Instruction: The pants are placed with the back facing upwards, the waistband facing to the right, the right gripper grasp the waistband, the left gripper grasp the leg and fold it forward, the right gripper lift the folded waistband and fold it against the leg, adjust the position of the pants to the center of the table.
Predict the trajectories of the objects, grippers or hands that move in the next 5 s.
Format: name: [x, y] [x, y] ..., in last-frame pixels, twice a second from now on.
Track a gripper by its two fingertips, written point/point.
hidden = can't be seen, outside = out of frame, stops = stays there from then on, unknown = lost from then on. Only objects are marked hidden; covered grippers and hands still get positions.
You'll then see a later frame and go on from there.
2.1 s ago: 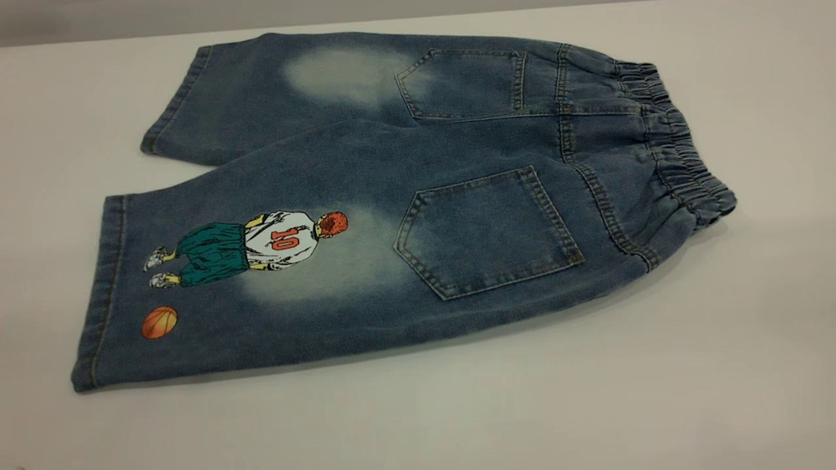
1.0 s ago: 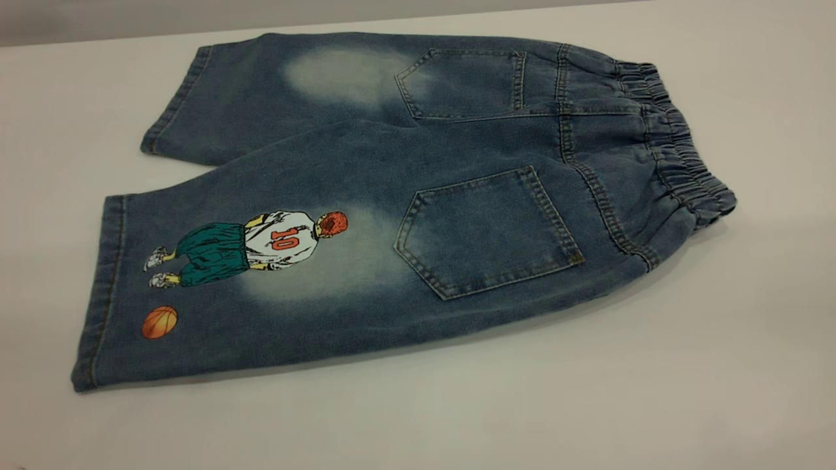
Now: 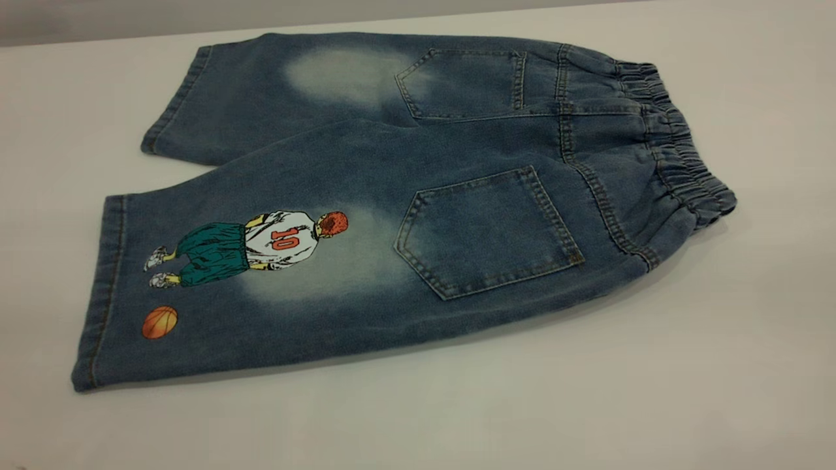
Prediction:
robot's left gripper: outside outside outside/[5, 162] [65, 176]/[97, 202] [68, 173]/[100, 199] [68, 174]/[100, 200] [68, 175]/[100, 201] [67, 175]/[100, 201] [91, 255]/[119, 282] [101, 328]/[124, 357] [125, 344]/[147, 373]
robot's right gripper: outside outside outside [795, 182]/outside [762, 122]/[798, 133] [743, 167]/[769, 187] [723, 200]/[747, 222] [706, 195]/[727, 218] [711, 194]/[712, 196] [704, 180]/[705, 183] [701, 176]/[703, 178]

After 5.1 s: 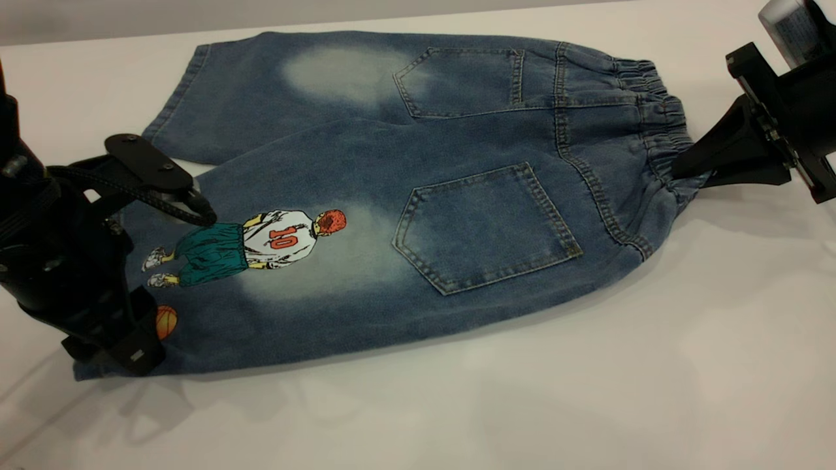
blue denim pants: [391, 200] [387, 201] [381, 205] [377, 172] [372, 139] [383, 120] [405, 110] [427, 101] [451, 107] [454, 111] [453, 114]
robot's left gripper: [130, 336]/[152, 365] [126, 355]/[132, 364] [120, 386]/[120, 387] [92, 353]/[93, 354] [72, 130]/[73, 131] [41, 6]/[43, 7] outside outside outside/[190, 6] [157, 10]/[190, 37] [212, 17]/[243, 44]
robot's right gripper: [700, 175]/[702, 178] [694, 169]/[695, 171] [688, 154]/[690, 157] [725, 186]/[726, 189] [728, 108]/[729, 111] [733, 34]/[733, 38] [750, 83]/[750, 86] [747, 63]/[748, 66] [751, 4]/[753, 24] outside/[732, 21] [721, 62]/[745, 117]

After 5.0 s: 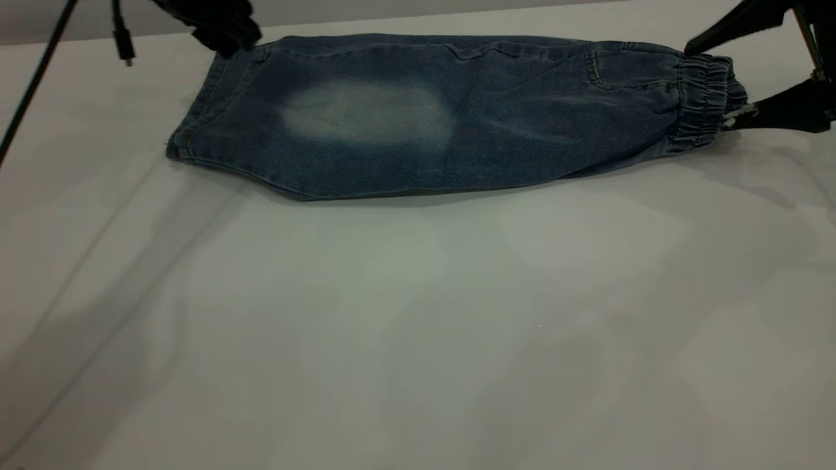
blue denim pants: [453, 114] [453, 114] [442, 113] [425, 111] [401, 104] [405, 100] [422, 102] [413, 97] [427, 99] [443, 103] [446, 107]
robot's left gripper: [206, 17]/[237, 44] outside/[290, 15] outside outside [318, 2]/[351, 26] [442, 118]/[471, 143] [492, 117]/[521, 144] [404, 58]/[430, 89] [360, 118]/[385, 145] [425, 141]/[447, 166] [404, 55]/[427, 81]
robot's right gripper: [720, 59]/[743, 114] [690, 101]/[708, 153] [701, 83]/[718, 133] [655, 86]/[667, 127] [646, 59]/[648, 71] outside outside outside outside outside outside

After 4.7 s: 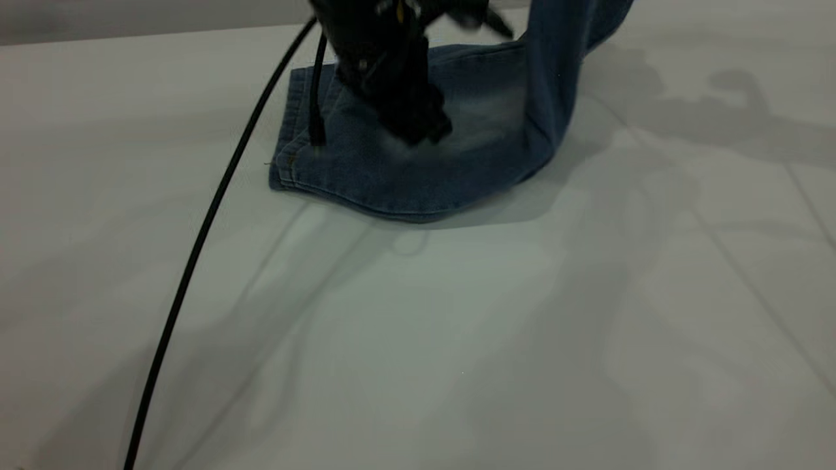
blue denim pants: [447, 104] [446, 110] [445, 115] [435, 124] [413, 139] [392, 154] [390, 155] [390, 155] [406, 166] [421, 176] [422, 176]
robot's left gripper: [403, 120]/[426, 145] outside outside outside outside outside outside outside outside outside outside
robot's right gripper: outside outside outside [409, 33]/[417, 41] [336, 27]/[363, 59] outside/[338, 47] [232, 39]/[281, 53] [326, 83]/[374, 82] [383, 144]/[422, 150] [419, 178]/[461, 175] [364, 11]/[412, 6]

